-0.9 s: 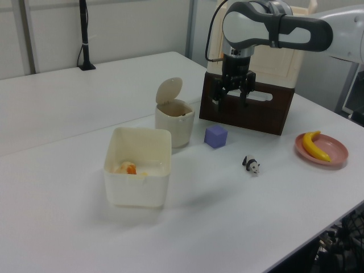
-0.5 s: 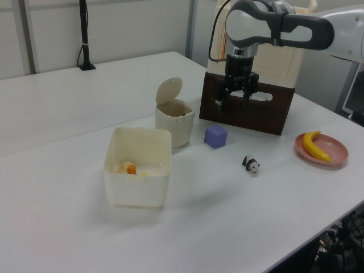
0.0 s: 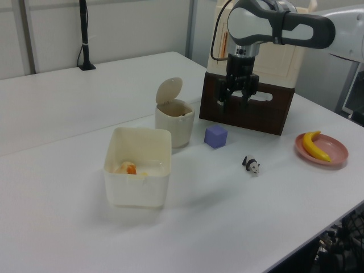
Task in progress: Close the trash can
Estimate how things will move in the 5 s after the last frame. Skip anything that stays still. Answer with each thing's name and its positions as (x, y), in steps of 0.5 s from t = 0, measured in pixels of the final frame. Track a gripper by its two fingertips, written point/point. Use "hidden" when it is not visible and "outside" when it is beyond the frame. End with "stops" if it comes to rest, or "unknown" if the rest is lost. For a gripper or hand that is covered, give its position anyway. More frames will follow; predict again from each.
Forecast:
cream trash can lid: (169, 91) (169, 91) (169, 91) (169, 91) (169, 92) (173, 100) (174, 107) stops
gripper: (242, 108)/(222, 111) (219, 95)/(217, 95) (193, 76)/(193, 76) (181, 66)/(181, 66) (173, 78)/(173, 78) (179, 93)/(178, 93) (181, 106)/(180, 106) (180, 107)/(179, 107) (178, 109)/(178, 109) (185, 88)/(184, 88) (237, 79)/(222, 81)

